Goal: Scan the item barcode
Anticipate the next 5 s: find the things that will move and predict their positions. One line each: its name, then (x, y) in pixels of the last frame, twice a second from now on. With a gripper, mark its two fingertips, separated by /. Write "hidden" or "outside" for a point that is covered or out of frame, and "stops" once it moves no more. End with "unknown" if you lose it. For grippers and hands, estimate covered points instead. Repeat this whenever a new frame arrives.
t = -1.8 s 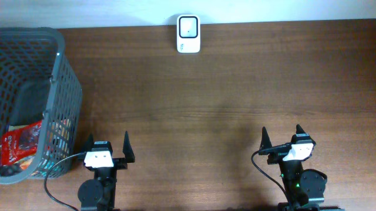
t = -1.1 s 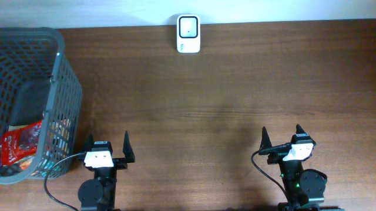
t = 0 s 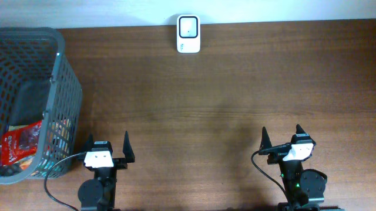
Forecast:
robot's left gripper: (92, 135)/(125, 133) (92, 135)/(125, 133) (92, 135)/(125, 133) (92, 135)/(125, 133) (92, 135)/(125, 133) (92, 135)/(125, 133) (115, 128)/(151, 147) (75, 111)/(125, 128) (56, 79)/(98, 72) outside/(7, 81) (8, 149)/(19, 118)

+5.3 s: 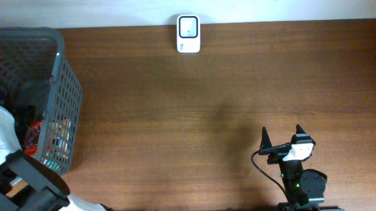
red snack packet: (22, 142) (20, 134) (14, 111) (75, 35) (175, 81) (185, 111) stops
yellow snack bag with blue edges: (31, 142) (31, 142) (31, 142) (31, 142) (31, 142) (31, 142) (31, 142) (31, 142) (31, 141) (31, 134) (32, 127)
robot's left gripper: (19, 151)/(28, 122) (28, 142)/(28, 142) (2, 110)/(3, 109) (76, 40)/(77, 38) (174, 78)/(176, 78) (174, 108)/(195, 109) (116, 49)/(141, 42) outside (19, 133)/(32, 111) (37, 146)/(46, 131) (39, 136)/(39, 136)

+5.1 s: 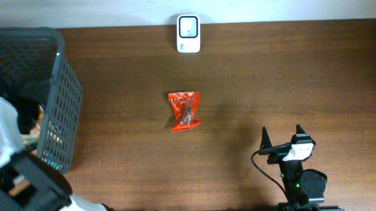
yellow snack bag with blue edges: (32, 126) (33, 72) (124, 88) (163, 107) (160, 108) stops
robot's left gripper: (34, 124)/(34, 124) (3, 66)/(3, 66) (134, 84)/(134, 84) (173, 104)/(173, 104) (143, 75)/(175, 78) outside/(31, 45) outside/(6, 62) outside (6, 150)/(19, 118) (25, 160)/(36, 138) (35, 167)/(45, 147)

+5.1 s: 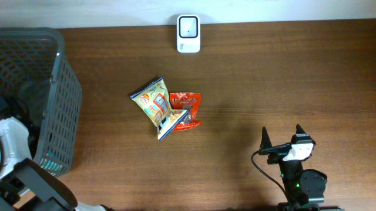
small teal tissue pack: (50, 164) (48, 157) (18, 98) (76, 86) (157, 89) (211, 92) (218, 96) stops
robot's left gripper: (37, 166)/(46, 148) (47, 160)/(48, 158) (4, 95)/(5, 93) (99, 31)/(101, 30) (196, 64)/(198, 64) (203, 79)/(226, 86) (138, 19)/(170, 18) outside (18, 134)/(40, 112) (28, 156)/(41, 135) (35, 148)/(38, 142)

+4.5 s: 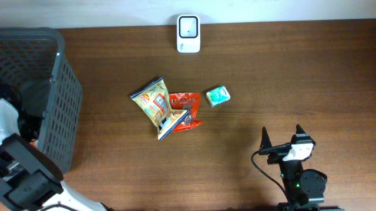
small orange tissue pack: (30, 148) hidden (6, 100) (68, 62) hidden (203, 92) stops
robot's left gripper: (28, 156)/(41, 135) (35, 148)/(38, 142) (35, 136)/(35, 136) (42, 46)/(42, 46) (186, 66)/(186, 66) (199, 86)/(213, 90) (158, 51)/(192, 55) (92, 99)/(135, 98) (48, 165)/(96, 165) (42, 178)/(90, 178) (65, 142)/(111, 144)

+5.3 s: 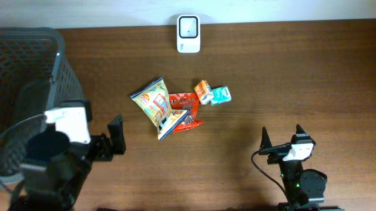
small teal tissue pack: (220, 96) (220, 96) (220, 96) (220, 96) (220, 96) (220, 96) (219, 97) (218, 100) (220, 105) (220, 106) (223, 108)
robot's left gripper: (78, 119)/(119, 118) (95, 115)/(132, 119) stops
robot's right gripper: (266, 127)/(297, 126) (266, 127)/(297, 126) (266, 127)/(297, 125) (253, 143)/(283, 121) (241, 96)/(265, 83) (229, 80)/(249, 90) (230, 76)/(239, 78) (225, 101)/(230, 103) (230, 83)/(239, 81) (221, 104)/(227, 101) (226, 108)/(227, 108)

